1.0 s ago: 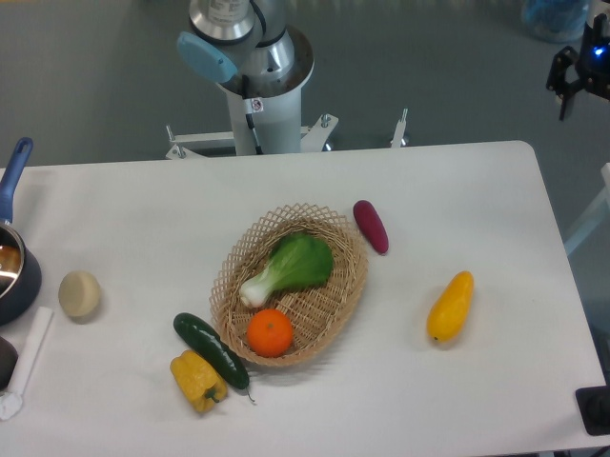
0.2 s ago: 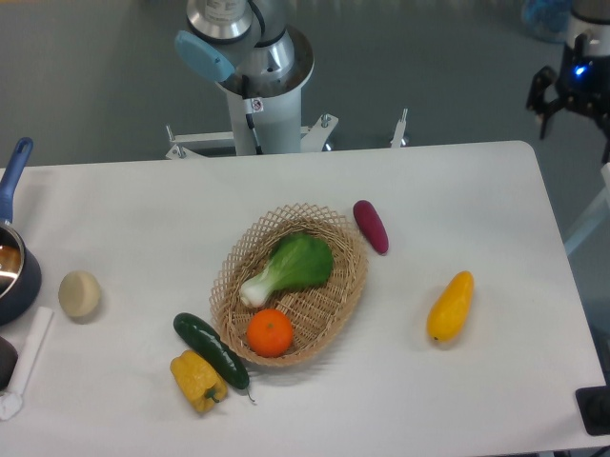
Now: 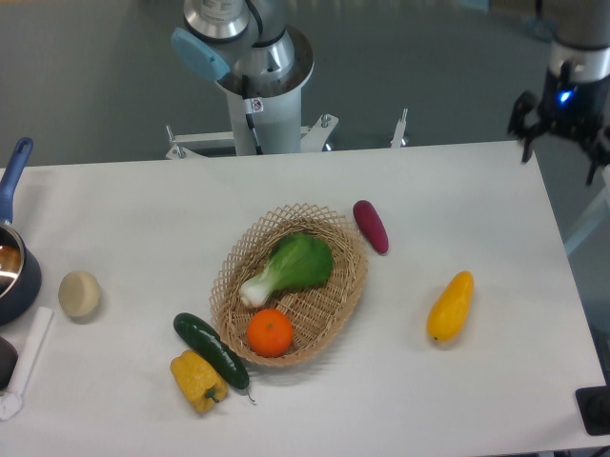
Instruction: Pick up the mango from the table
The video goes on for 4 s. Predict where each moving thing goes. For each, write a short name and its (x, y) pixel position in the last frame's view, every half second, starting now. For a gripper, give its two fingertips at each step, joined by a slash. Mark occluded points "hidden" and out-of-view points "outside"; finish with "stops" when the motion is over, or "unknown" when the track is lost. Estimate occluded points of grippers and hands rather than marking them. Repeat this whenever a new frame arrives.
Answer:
yellow mango: (450, 308) (450, 308) (450, 308) (450, 308) (450, 308) (450, 307) (451, 304) (456, 296) (461, 287)
gripper: (587, 177)/(528, 158) (536, 250)/(477, 232) (510, 293)/(456, 274) (496, 307)/(444, 286) (484, 318)/(435, 296) (467, 325)/(420, 301) (458, 324)/(433, 311) (476, 316)/(463, 311) (468, 304)/(451, 300)

